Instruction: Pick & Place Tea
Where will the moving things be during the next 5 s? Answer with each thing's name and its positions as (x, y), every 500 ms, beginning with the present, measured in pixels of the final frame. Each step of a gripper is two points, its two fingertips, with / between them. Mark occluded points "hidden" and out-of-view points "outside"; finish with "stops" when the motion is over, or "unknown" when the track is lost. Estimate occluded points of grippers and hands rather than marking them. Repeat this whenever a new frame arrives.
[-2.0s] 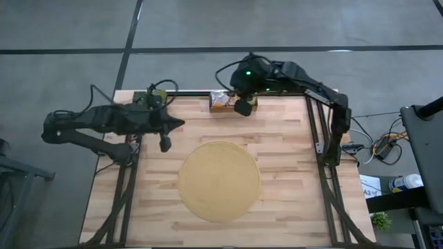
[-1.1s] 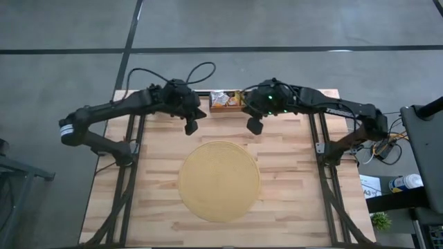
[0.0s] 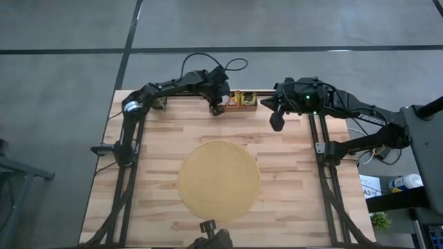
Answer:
robot's left gripper: (220, 102)/(220, 102) (218, 103)/(218, 103) (216, 103)/(216, 103) (220, 98)/(221, 98) (219, 91)/(220, 96) (216, 92)/(217, 97) (216, 94)/(217, 98) stops
robot's right gripper: (261, 103)/(261, 102) (262, 102)/(262, 102) (263, 102)/(263, 102) (263, 102)/(263, 102) (267, 104)/(267, 104) (269, 102)/(269, 102) stops

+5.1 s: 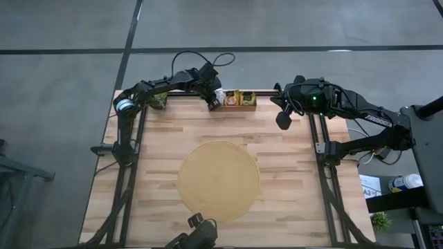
robot's left gripper: (214, 97)/(214, 97) (215, 98)/(215, 99) (214, 94)/(217, 99) (220, 96)/(221, 96) (218, 101)/(218, 101) (221, 94)/(221, 94) (221, 93)/(221, 93) (220, 82)/(220, 82) (214, 95)/(214, 95) (200, 103)/(200, 103) (199, 125)/(199, 125)
robot's right gripper: (270, 100)/(270, 100) (270, 100)/(270, 100) (270, 100)/(270, 100) (270, 99)/(270, 99) (270, 100)/(270, 99) (270, 100)/(270, 100) (270, 100)/(270, 100) (270, 101)/(270, 101) (254, 114)/(254, 114) (261, 117)/(261, 117) (256, 132)/(256, 132)

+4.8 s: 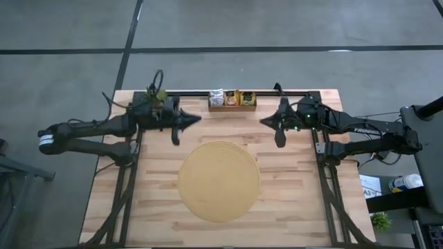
robot's left gripper: (200, 115)/(200, 115) (196, 130)/(196, 130) (199, 125)/(199, 125) (201, 113)/(201, 113) (197, 112)/(197, 112) stops
robot's right gripper: (260, 122)/(260, 122) (256, 133)/(256, 133) (256, 114)/(256, 114) (251, 93)/(251, 93) (238, 98)/(238, 97) (234, 103)/(234, 103) stops

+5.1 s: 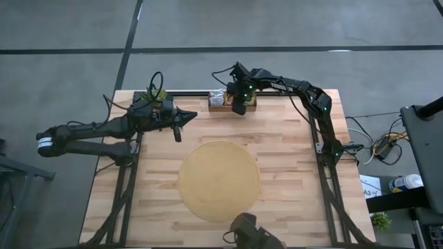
robot's right gripper: (231, 104)/(231, 104) (231, 102)/(231, 102) (231, 106)/(231, 106) (231, 101)/(231, 101) (228, 91)/(228, 91) (237, 79)/(237, 79) (238, 86)/(238, 86) (237, 89)/(237, 89) (237, 95)/(237, 95) stops

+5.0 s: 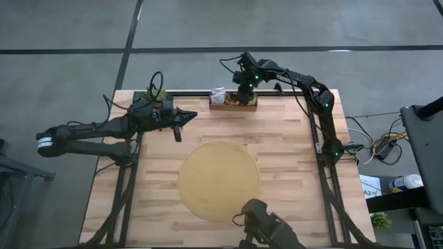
robot's right gripper: (237, 95)/(237, 95) (236, 91)/(236, 91) (232, 97)/(232, 97) (231, 101)/(231, 101) (233, 96)/(233, 96) (246, 86)/(246, 86) (250, 94)/(250, 93) (250, 98)/(250, 98) (248, 92)/(248, 92) (246, 94)/(246, 94) (243, 90)/(243, 90)

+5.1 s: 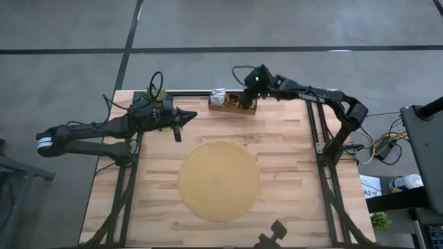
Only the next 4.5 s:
robot's left gripper: (196, 111)/(196, 111) (196, 112)/(196, 112) (196, 112)/(196, 112) (196, 112)/(196, 112) (196, 112)/(196, 112) (196, 112)/(196, 112) (197, 113)/(197, 113) (197, 121)/(197, 121) (191, 127)/(191, 127) (186, 131)/(186, 131)
robot's right gripper: (243, 92)/(243, 92) (246, 95)/(246, 95) (247, 100)/(247, 100) (246, 100)/(246, 100) (246, 98)/(246, 98) (244, 103)/(244, 102) (240, 103)/(240, 103) (238, 123)/(238, 123) (254, 134)/(254, 134) (264, 148)/(264, 148)

